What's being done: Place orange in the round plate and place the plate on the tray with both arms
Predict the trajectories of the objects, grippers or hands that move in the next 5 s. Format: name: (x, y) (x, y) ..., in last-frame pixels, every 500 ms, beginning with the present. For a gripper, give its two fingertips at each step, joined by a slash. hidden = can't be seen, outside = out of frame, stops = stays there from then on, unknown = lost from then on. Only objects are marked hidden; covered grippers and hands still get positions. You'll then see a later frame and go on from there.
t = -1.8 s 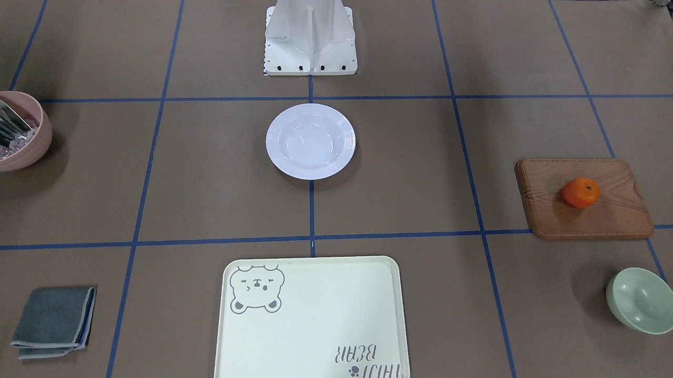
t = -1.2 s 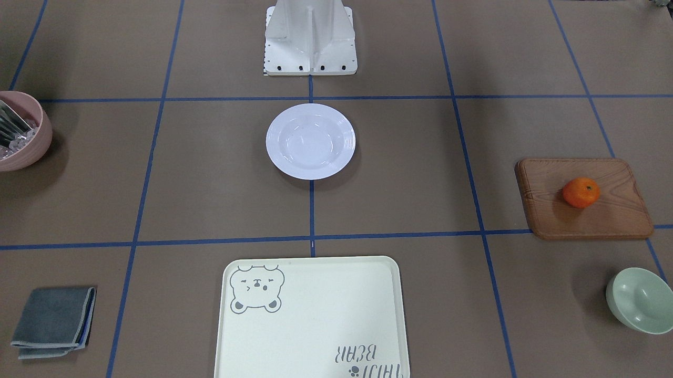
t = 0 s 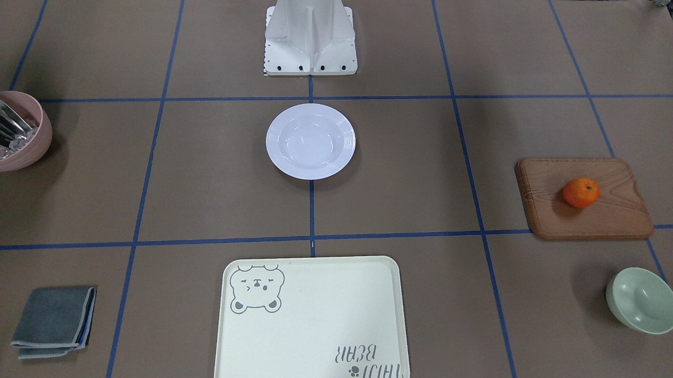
orange: (580, 192) (580, 192) (580, 192) (580, 192) (580, 192) (580, 192) (580, 193) (576, 193) (569, 191) (492, 176) (416, 160)
robot's left gripper: outside outside outside/(656, 156) (640, 172)/(601, 165) (617, 186)/(580, 181) (605, 194)/(569, 190) (597, 196)/(562, 191) (588, 197)/(559, 193) (579, 198)/(550, 192) (522, 195)/(492, 192) (397, 167)/(366, 167)
robot's right gripper: outside outside outside (43, 158)/outside (65, 158)/(20, 157) (68, 158)/(23, 158) (70, 159)/(24, 159) (71, 160)/(25, 160) (80, 158)/(35, 160) (136, 146)/(95, 159) (192, 136)/(157, 146)

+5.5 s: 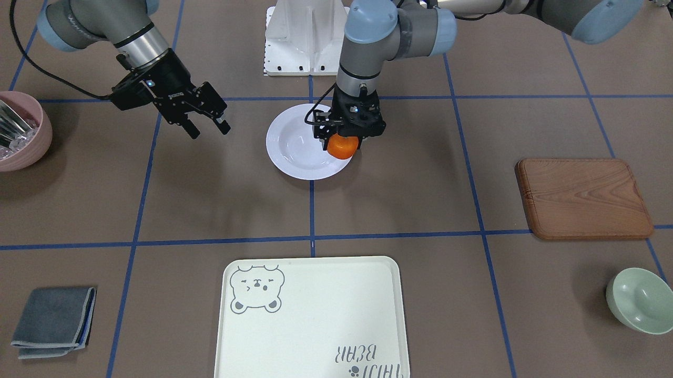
orange: (342, 145) (326, 146) (315, 147) stops
robot's left gripper: (352, 147)/(324, 148) (333, 146)/(305, 148) (332, 152)/(304, 154) (331, 141)/(296, 142) (411, 160)/(371, 158) (610, 199)/(558, 187) outside outside outside outside outside
robot's right gripper: (230, 130)/(203, 134) (251, 112)/(228, 120) (252, 108)/(231, 116) (251, 107)/(231, 116) (251, 110)/(232, 116) (254, 110)/(239, 113) (274, 109)/(259, 110) (281, 102)/(265, 104) (282, 103)/(265, 105) (288, 105)/(272, 106) (295, 120)/(279, 121)

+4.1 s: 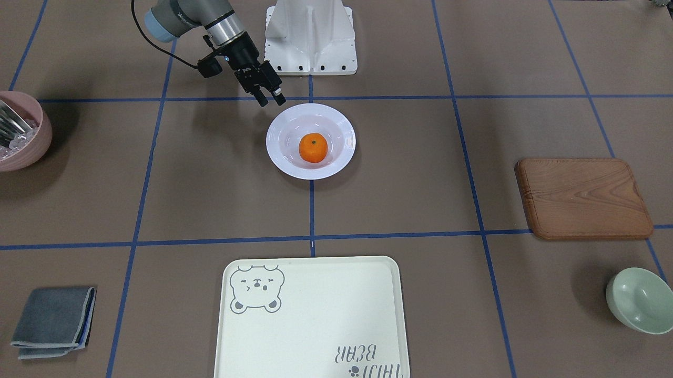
orange: (312, 148) (315, 150) (317, 152) (320, 153) (320, 157) (321, 160) (324, 161) (328, 161) (329, 164) (319, 204) (311, 256)
white round plate: (310, 141) (312, 143) (314, 145) (316, 147) (319, 148) (321, 150) (323, 149) (325, 147) (326, 149) (319, 189) (314, 240)
robot's right gripper: (282, 103)/(266, 105) (290, 107)/(274, 109) (297, 123)/(281, 123) (298, 131)/(285, 131) (297, 134)/(287, 134) (295, 135)/(291, 135) (297, 131)/(295, 131) (298, 127)/(297, 128) (298, 125)/(297, 125) (288, 149)/(288, 150) (295, 218)/(295, 218)

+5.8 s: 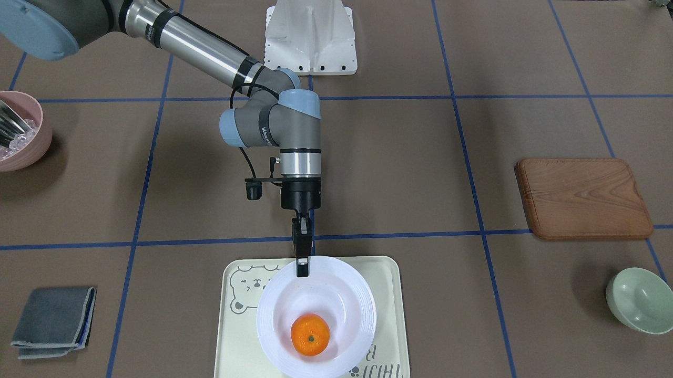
robot's right gripper: (300, 281)/(299, 280) (301, 289)/(301, 288) (308, 290)/(307, 287) (318, 274)/(310, 264) (328, 251)/(312, 241) (328, 241)/(296, 228) (240, 229)/(199, 223) (85, 208)/(31, 208) outside outside outside

